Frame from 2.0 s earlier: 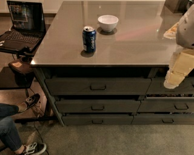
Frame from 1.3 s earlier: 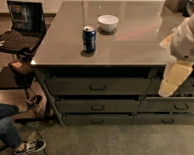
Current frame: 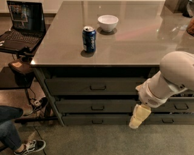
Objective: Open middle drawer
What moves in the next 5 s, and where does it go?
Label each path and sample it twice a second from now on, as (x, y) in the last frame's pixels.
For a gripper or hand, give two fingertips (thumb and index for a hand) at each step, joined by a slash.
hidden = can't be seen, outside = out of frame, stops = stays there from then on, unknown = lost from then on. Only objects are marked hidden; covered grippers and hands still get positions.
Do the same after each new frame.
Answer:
robot gripper: (132, 127)/(136, 88) (122, 131)/(128, 97) (115, 132)/(122, 103) (108, 135)/(117, 108) (102, 143)/(112, 113) (96, 136)/(111, 108) (94, 135)/(110, 107) (90, 136)/(105, 105) (90, 133)/(106, 104) (90, 126)/(107, 100) (90, 120)/(108, 96)
human hand: outside outside outside outside (6, 122)/(7, 126) outside (6, 132)/(12, 137) outside (5, 150)/(18, 152) outside outside

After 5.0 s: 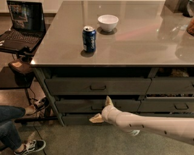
robot gripper: (90, 120)/(108, 96) (93, 117)/(110, 95) (96, 112)/(111, 95) (98, 112)/(113, 95) (100, 113)/(114, 95) (101, 113)/(115, 95) (101, 112)/(115, 95) (102, 112)/(115, 96) (102, 113)/(114, 97) (102, 113)/(113, 97) (102, 114)/(112, 98)

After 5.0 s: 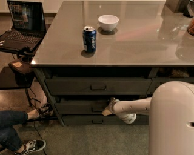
dark gray drawer with metal handle: (98, 106) (98, 107) (98, 108) (98, 108) (98, 109) (98, 110) (98, 111) stops
robot gripper: (102, 114)/(112, 98) (102, 115)/(111, 100) (101, 116)/(111, 101) (101, 117)/(112, 102) (101, 118)/(112, 104) (101, 120)/(112, 106) (101, 120)/(113, 107) (102, 120)/(113, 108) (102, 120)/(113, 109) stops

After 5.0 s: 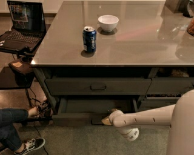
robot gripper: (102, 121)/(113, 109) (102, 122)/(113, 110) (102, 123)/(113, 111) (102, 124)/(113, 112) (102, 124)/(113, 113) (102, 125)/(113, 114) (104, 123)/(112, 114) (104, 124)/(112, 115) (104, 125)/(112, 116) (104, 126)/(112, 117) (105, 126)/(112, 118)
human hand: outside outside outside (5, 117)/(1, 120) outside outside (3, 127)/(1, 131) outside outside outside outside

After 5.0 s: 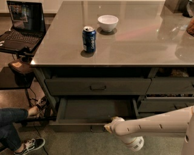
dark gray drawer with metal handle: (98, 115) (98, 116) (98, 116) (98, 116) (98, 117) (98, 118) (98, 118) (98, 118) (98, 119) stops
robot gripper: (105, 126)/(112, 118) (105, 128)/(113, 119) (105, 128)/(113, 120) (105, 129)/(113, 121) (105, 130)/(113, 122) (105, 132)/(112, 123) (105, 133)/(112, 124) (105, 134)/(113, 125) (105, 135)/(113, 127) (105, 136)/(113, 127) (105, 137)/(113, 128)

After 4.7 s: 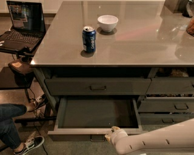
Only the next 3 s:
robot gripper: (105, 136)/(113, 127) (105, 138)/(113, 129) (105, 139)/(113, 131) (106, 141)/(114, 132) (105, 142)/(114, 133) (104, 143)/(115, 132) (103, 143)/(115, 132)

